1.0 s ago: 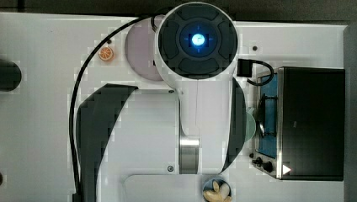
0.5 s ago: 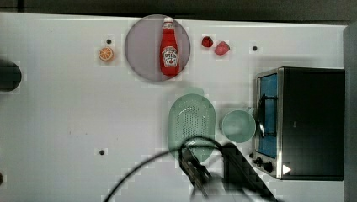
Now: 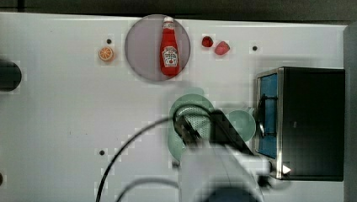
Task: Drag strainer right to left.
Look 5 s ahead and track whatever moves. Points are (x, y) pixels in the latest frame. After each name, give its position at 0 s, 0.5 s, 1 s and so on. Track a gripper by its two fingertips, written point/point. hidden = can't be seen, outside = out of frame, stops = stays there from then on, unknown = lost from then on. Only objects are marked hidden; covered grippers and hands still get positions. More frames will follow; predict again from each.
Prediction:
green oval strainer: (192, 127) (192, 127) (192, 127) (190, 127) (185, 124) (171, 124) (157, 125) (139, 124) (119, 124) (103, 125) (88, 125)
gripper: (208, 158)/(185, 127) (185, 152)/(175, 128) (180, 129)/(176, 105) (180, 133)/(177, 110) (168, 133)/(166, 111) (155, 134)/(152, 112) (137, 136)/(135, 113) (121, 131)/(121, 108) (100, 131)/(100, 108) (86, 127)/(87, 104) (75, 126)/(76, 103)

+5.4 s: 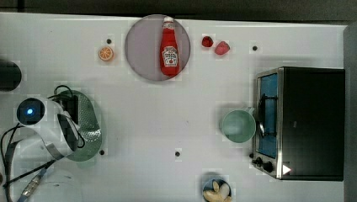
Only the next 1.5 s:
gripper: (68, 131)/(68, 109) (61, 129)/(61, 107) (71, 132)/(63, 108) (112, 92)/(94, 59)

